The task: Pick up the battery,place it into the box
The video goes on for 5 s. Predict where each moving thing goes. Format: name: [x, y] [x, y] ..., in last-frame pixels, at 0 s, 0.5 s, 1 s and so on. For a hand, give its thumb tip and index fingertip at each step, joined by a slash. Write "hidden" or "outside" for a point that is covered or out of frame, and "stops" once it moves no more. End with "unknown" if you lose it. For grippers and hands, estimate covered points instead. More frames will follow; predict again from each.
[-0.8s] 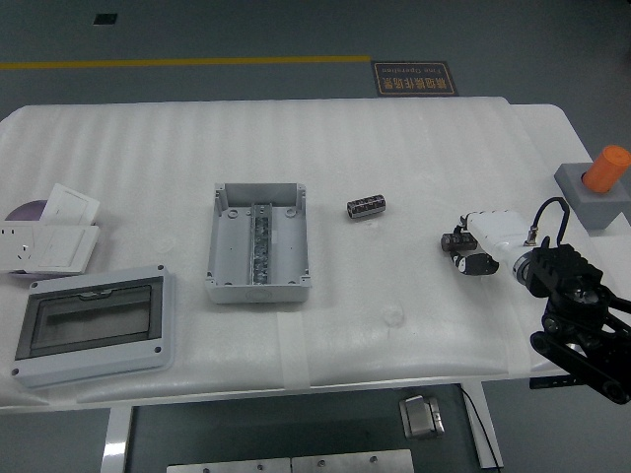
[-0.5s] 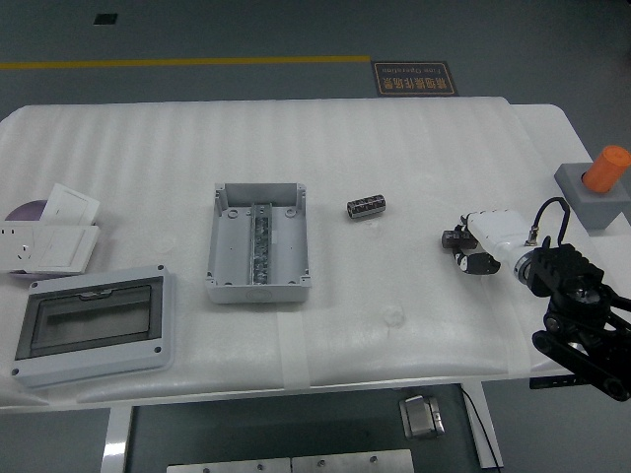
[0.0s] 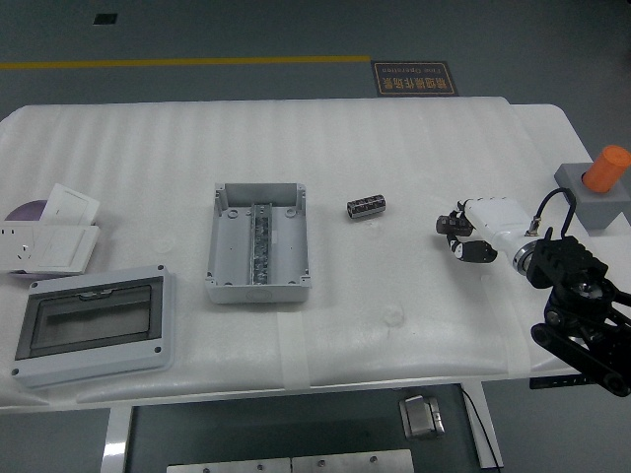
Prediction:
dark cylindrical battery: [455, 226] [366, 202] [274, 239] [267, 269] [281, 267] [290, 266] stops
white five-fingered robot hand: [449, 234]/[454, 214] [360, 213]/[364, 189] [271, 251]/[273, 226] [251, 273]/[247, 212] [310, 242]/[306, 181] [353, 227]/[352, 175] [364, 229]/[368, 196] [361, 226]/[368, 201] [363, 226]/[369, 203] [368, 224]/[370, 203] [369, 221]/[369, 203]

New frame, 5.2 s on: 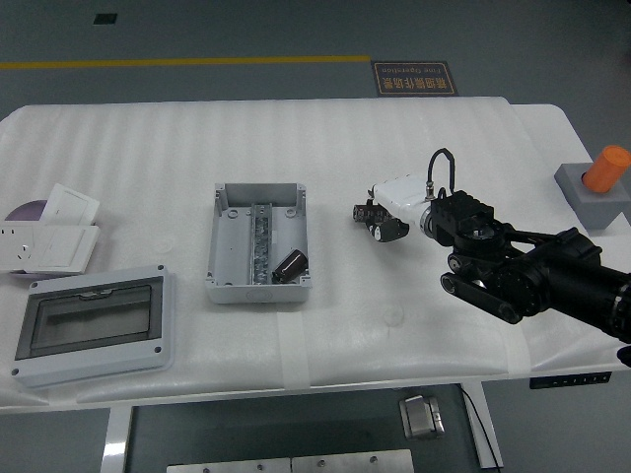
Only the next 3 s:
dark cylindrical battery: [372, 213] [317, 184] [256, 224] [283, 235] [286, 240] stops
white five-fingered robot hand: [369, 221]/[369, 203] [313, 196]/[314, 172] [256, 236]/[252, 213] [269, 245]/[251, 194] [357, 191]/[370, 131] [401, 166]/[430, 111] [433, 162]/[467, 108]

